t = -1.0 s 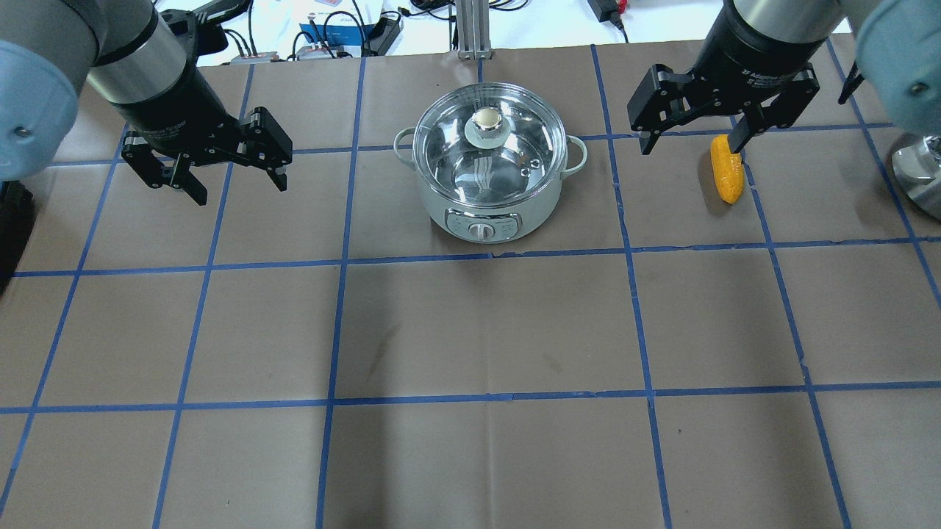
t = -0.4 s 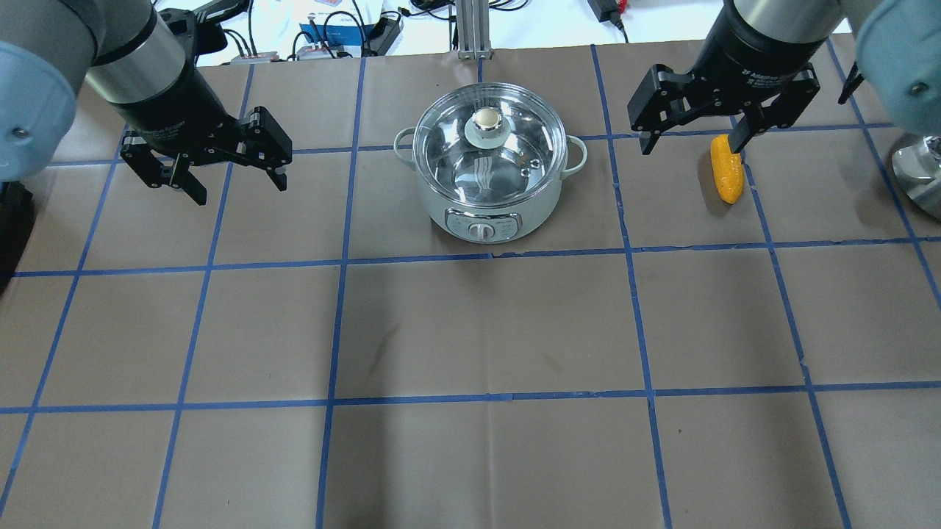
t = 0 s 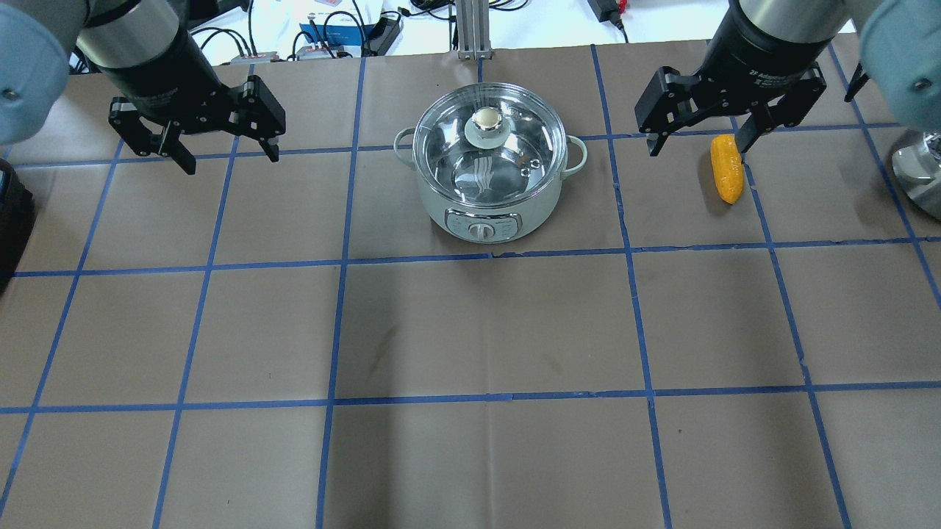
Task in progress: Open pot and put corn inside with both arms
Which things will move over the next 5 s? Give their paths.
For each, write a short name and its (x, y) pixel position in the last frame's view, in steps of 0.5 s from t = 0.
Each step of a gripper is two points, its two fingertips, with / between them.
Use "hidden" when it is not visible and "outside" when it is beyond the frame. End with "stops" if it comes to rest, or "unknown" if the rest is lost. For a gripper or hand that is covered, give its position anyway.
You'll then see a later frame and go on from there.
glass pot lid: (490, 143) (490, 143) (490, 142) (492, 141) (494, 140) (437, 117) (328, 121) (278, 145) (284, 175) (288, 194) (288, 194)
yellow corn cob: (726, 168) (726, 168) (727, 167) (728, 167) (729, 166) (727, 132) (630, 103) (551, 111) (516, 140) (493, 159) (493, 159)
robot's left gripper: (199, 170)/(276, 159) (297, 100)/(366, 97) (426, 113)/(483, 103) (466, 130)/(520, 117) (478, 129)/(512, 121) (446, 102)/(478, 94) (280, 96)/(312, 90) (254, 147)/(280, 143) (262, 179)/(293, 173) (236, 164)/(288, 155) (236, 144)/(303, 139)
robot's right gripper: (657, 147)/(738, 145) (756, 116)/(833, 110) (734, 116)/(789, 110) (708, 163)/(753, 160) (718, 162)/(739, 161) (730, 122)/(751, 122) (610, 79)/(632, 80) (486, 120)/(508, 122) (484, 151)/(505, 151) (473, 113)/(528, 114) (558, 86)/(634, 93)

